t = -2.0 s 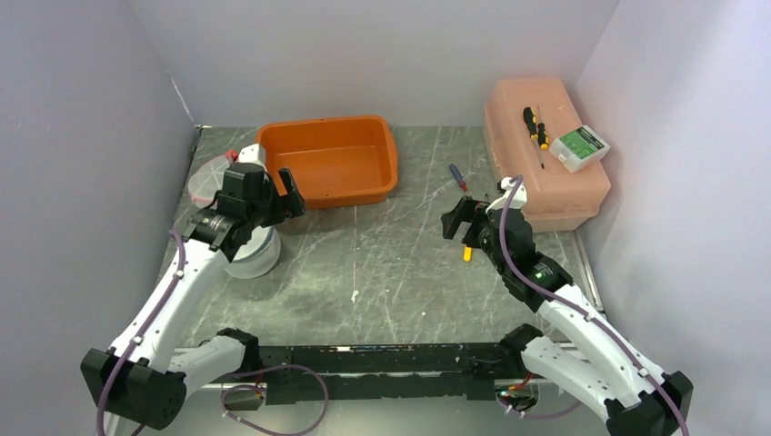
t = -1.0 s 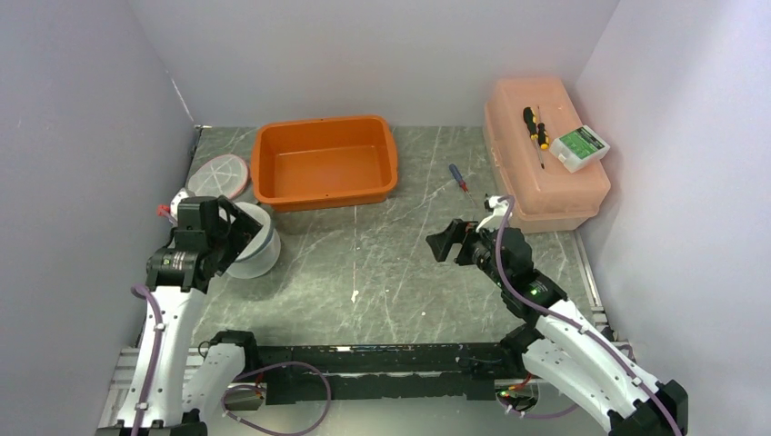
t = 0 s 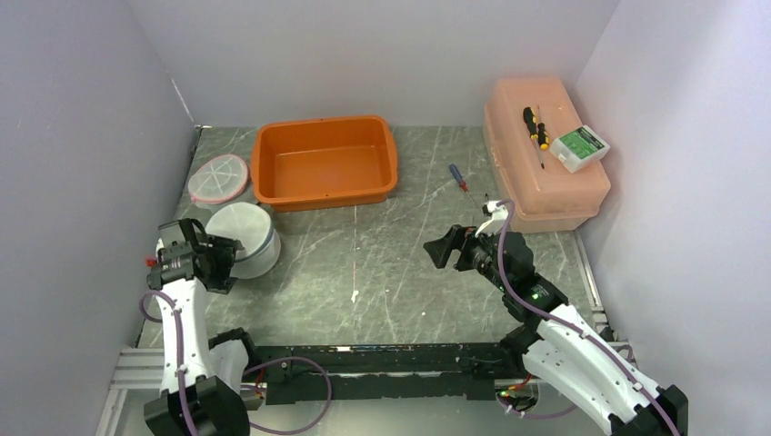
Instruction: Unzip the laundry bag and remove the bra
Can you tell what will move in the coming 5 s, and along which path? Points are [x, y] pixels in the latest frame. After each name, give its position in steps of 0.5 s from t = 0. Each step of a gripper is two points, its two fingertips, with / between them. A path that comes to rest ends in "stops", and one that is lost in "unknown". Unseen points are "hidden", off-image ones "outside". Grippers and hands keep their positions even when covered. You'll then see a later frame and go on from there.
white mesh laundry bag with blue zipper: [245, 240] [245, 226] [246, 213] [289, 206] [350, 232] [376, 244] [375, 248] [376, 249] [376, 252] [378, 253] [395, 252]
robot's left gripper: [236, 277]/[241, 249] [240, 257]/[242, 250] [227, 228]/[227, 228] [301, 202]/[301, 202] [375, 227]/[375, 227] [370, 251]/[370, 251] [361, 255]/[361, 255] [363, 256]/[363, 256] [362, 257]/[362, 257] [363, 259]/[363, 259] [376, 250]/[376, 250]
robot's right gripper: [426, 244]/[453, 241] [423, 246]/[450, 243] [424, 245]/[451, 242] [426, 242]/[452, 238] [440, 246]/[465, 243] [429, 255]/[454, 255] [416, 243]/[432, 246] [396, 233]/[409, 230] [394, 238]/[411, 235] [397, 245]/[401, 244] [419, 248]/[419, 247]

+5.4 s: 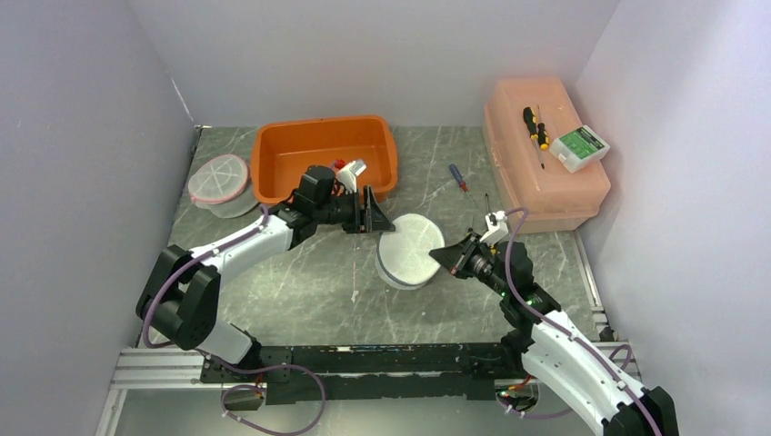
robot's left gripper: [382, 228]/[394, 227] [363, 247]/[385, 240] [376, 273]/[400, 261] [399, 265]/[417, 253] [396, 279]/[415, 263] [404, 282]/[421, 269] [409, 267]/[418, 261] [402, 250]/[402, 250] [393, 245]/[393, 245] stops
robot's right gripper: [431, 252]/[432, 252] [440, 248]/[440, 249] [440, 250]/[440, 251] [441, 253]/[441, 253] [441, 254]/[442, 255] [443, 254]/[443, 254] [443, 254]/[443, 254] [438, 252]/[452, 260] [428, 259]/[441, 259] [419, 271]/[429, 267] [416, 267]/[424, 264]

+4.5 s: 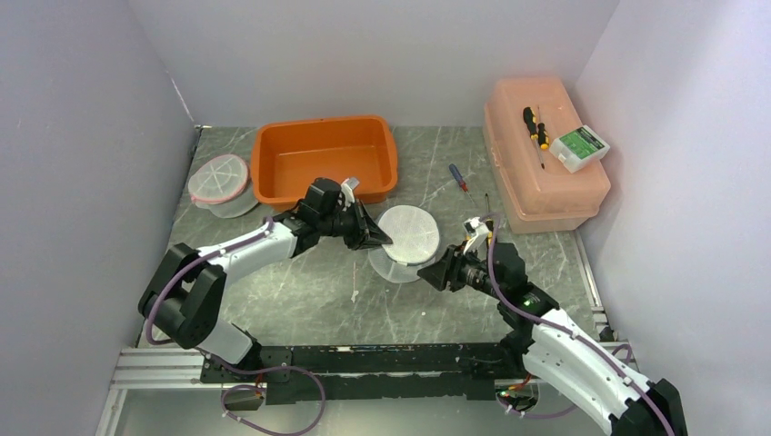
robot's left gripper: [391, 242]/[391, 242] [392, 241]/[392, 241] [392, 241]/[392, 241] [391, 243]/[391, 243] [392, 239]/[392, 239] [389, 234]/[405, 225] [390, 259]/[415, 245] [402, 255]/[419, 245] [410, 249]/[410, 249] [405, 246]/[405, 246] [396, 245]/[396, 245]
robot's right gripper: [419, 271]/[428, 268] [416, 267]/[423, 264] [417, 266]/[417, 266] [426, 262]/[426, 262] [439, 260]/[439, 260] [437, 267]/[437, 267] [435, 269]/[436, 269] [432, 273]/[432, 273] [434, 272]/[434, 272] [438, 269]/[438, 269] [441, 264]/[441, 264]

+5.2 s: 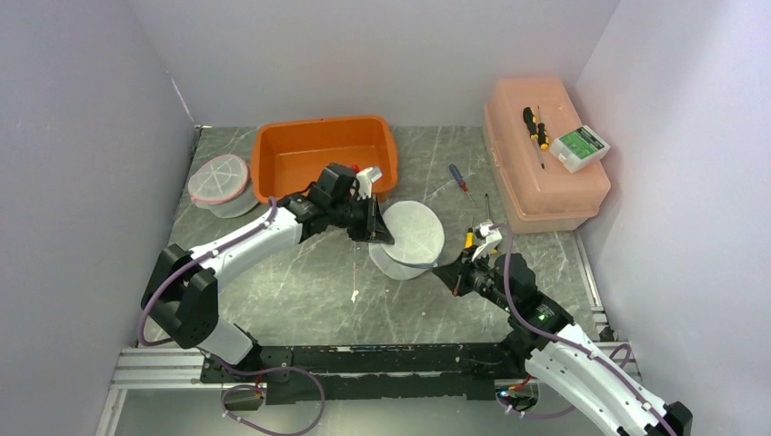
robot's left gripper: [392, 241]/[392, 241] [389, 247]/[393, 247] [369, 255]/[392, 247] [392, 266]/[410, 255] [403, 259]/[403, 259] [397, 255]/[397, 255] [391, 246]/[391, 246] [374, 251]/[393, 245] [374, 275]/[398, 260] [388, 268]/[402, 255] [396, 257]/[396, 257]
robot's right gripper: [435, 268]/[435, 268] [427, 280]/[427, 280] [427, 277]/[427, 277] [425, 276]/[426, 276] [426, 276]/[426, 276] [434, 271]/[435, 271] [430, 271]/[430, 271] [422, 280]/[422, 280] stops

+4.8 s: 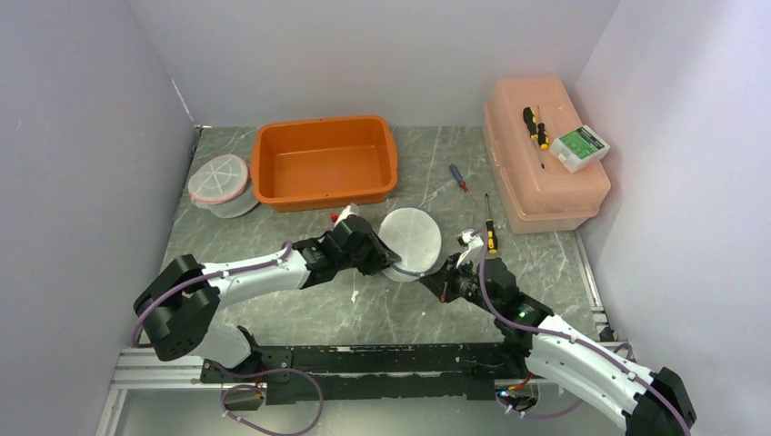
robot's left gripper: [395, 261]/[399, 258] [394, 255]/[394, 255] [393, 240]/[393, 240] [387, 247]/[399, 244] [362, 255]/[383, 243] [386, 275]/[409, 258] [395, 264]/[402, 258] [394, 254]/[394, 254] [387, 249]/[387, 249] [385, 244]/[385, 244] [357, 251]/[382, 240]
robot's right gripper: [421, 278]/[421, 278] [431, 272]/[431, 272] [432, 267]/[432, 267] [424, 276]/[424, 275] [422, 273]/[422, 273] [421, 272]/[421, 272] [421, 274]/[422, 274] [429, 272]/[429, 272] [431, 269]/[431, 269] [422, 274]/[422, 274] [419, 274]/[420, 274]

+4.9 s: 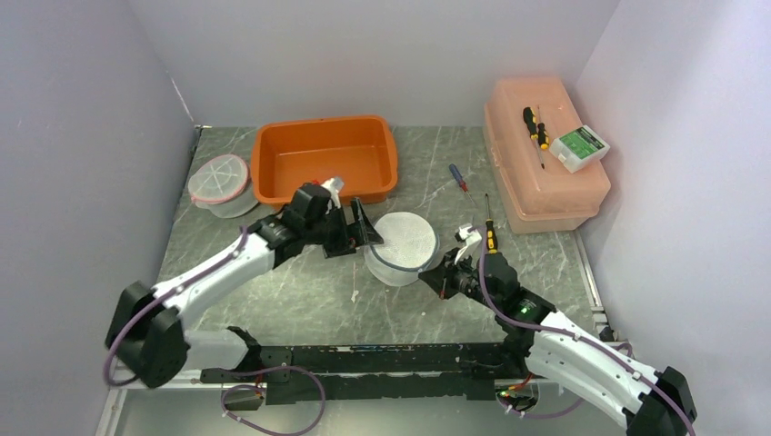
robot's left gripper: [356, 250]/[382, 241] [383, 269]/[406, 254] [397, 259]/[401, 256] [386, 252]/[386, 252] [388, 245]/[388, 245] [372, 251]/[392, 241] [368, 261]/[392, 248] [389, 265]/[407, 253] [406, 258]/[406, 258] [398, 248]/[398, 248] [392, 252]/[392, 252]
robot's right gripper: [420, 274]/[420, 274] [418, 273]/[418, 273] [418, 273]/[419, 272] [428, 269]/[428, 269] [434, 263]/[435, 263] [430, 273]/[430, 273] [426, 272]/[426, 272] [424, 272]/[424, 272] [425, 273]/[425, 272] [425, 264]/[425, 264] [430, 266]/[430, 266]

